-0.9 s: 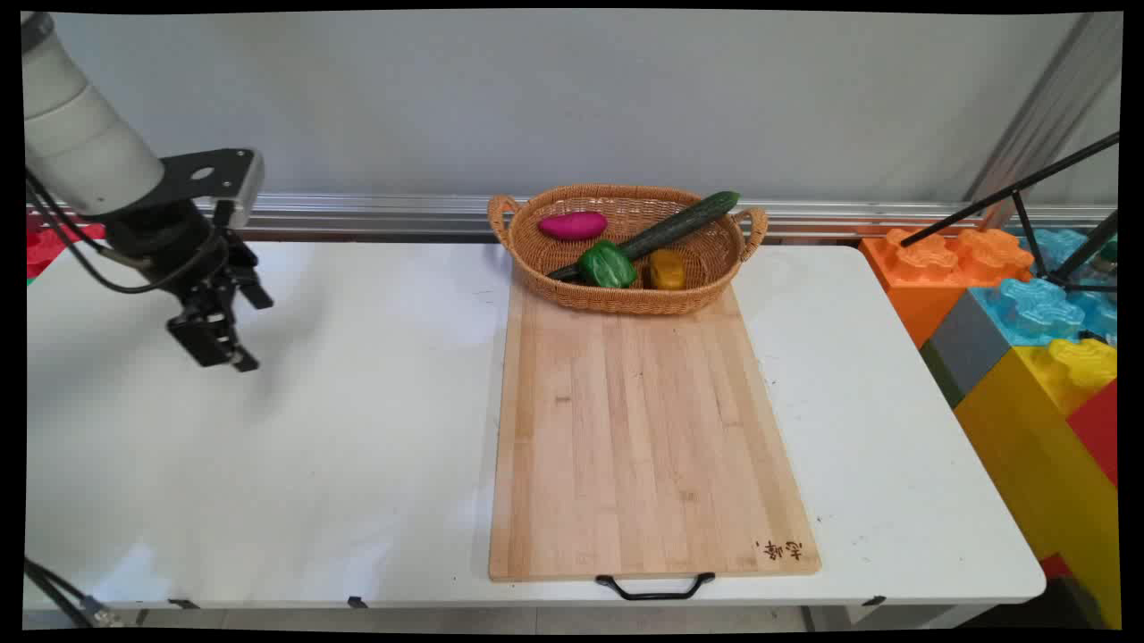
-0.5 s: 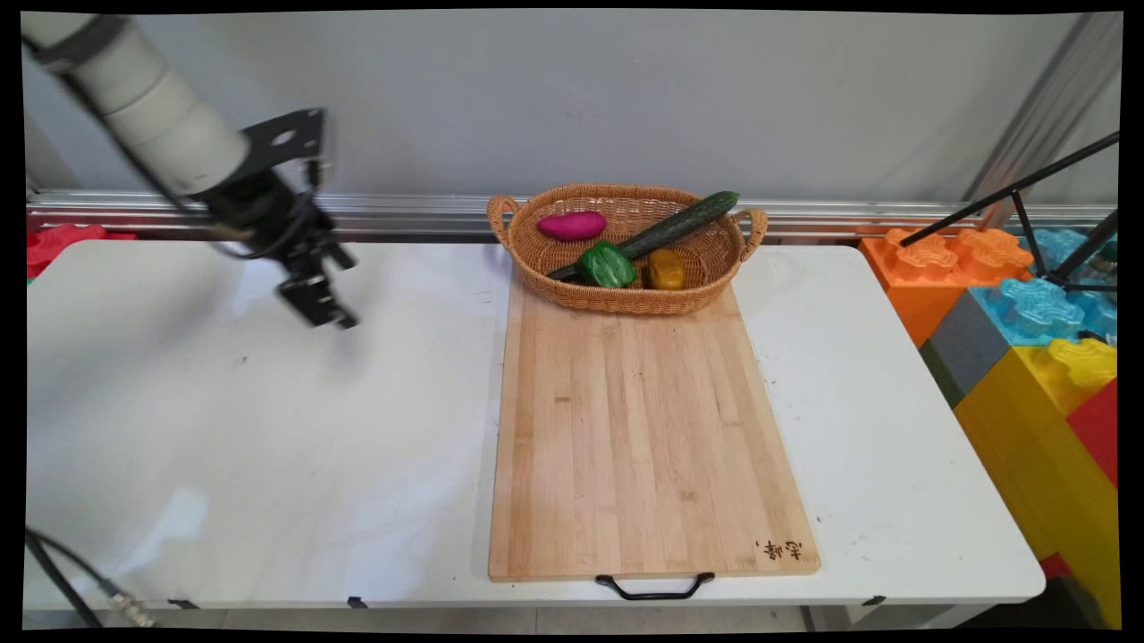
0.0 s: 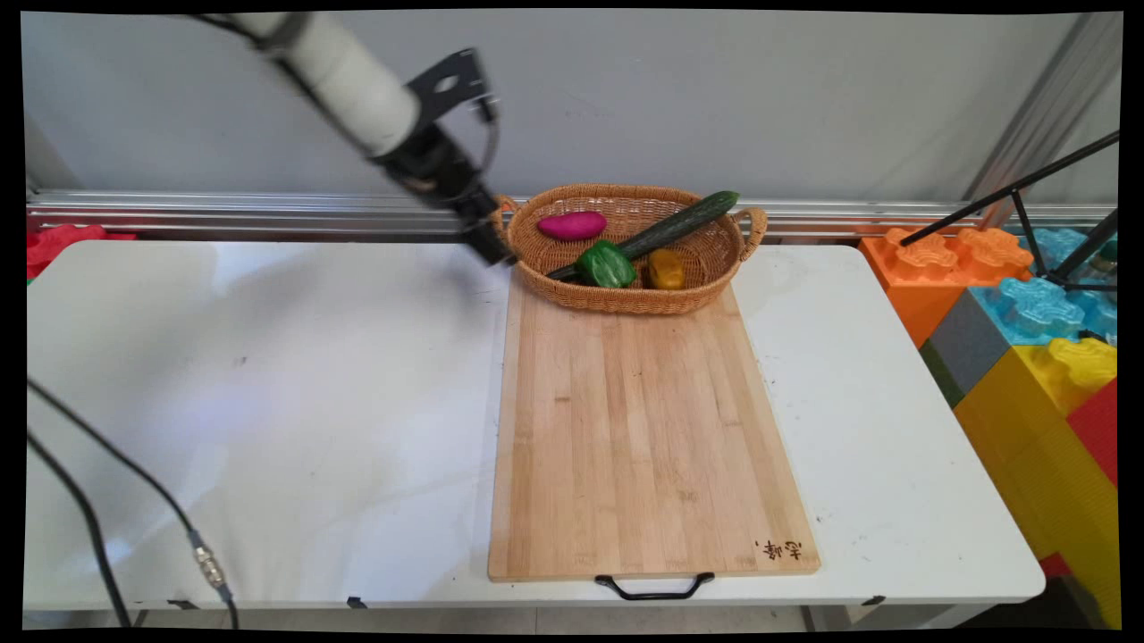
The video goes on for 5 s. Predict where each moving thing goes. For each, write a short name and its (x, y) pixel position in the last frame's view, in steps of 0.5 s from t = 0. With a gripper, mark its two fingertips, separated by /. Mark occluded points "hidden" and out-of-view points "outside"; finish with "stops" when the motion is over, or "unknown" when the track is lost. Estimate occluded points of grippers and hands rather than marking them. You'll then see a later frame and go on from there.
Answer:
long green cucumber: (651, 238) (651, 238) (651, 238) (651, 238) (651, 237) (658, 237) (664, 249) (669, 262) (669, 283) (642, 340) (626, 375)
black robot gripper: (506, 261)/(495, 214) (611, 217)/(600, 197) (654, 222)/(641, 206) (678, 240)/(666, 216) (688, 246)/(680, 219) (690, 240)/(685, 219) (698, 258)/(693, 233) (706, 275)/(701, 248) (709, 301)/(704, 272) (682, 362)/(679, 330) (667, 396)/(663, 363)

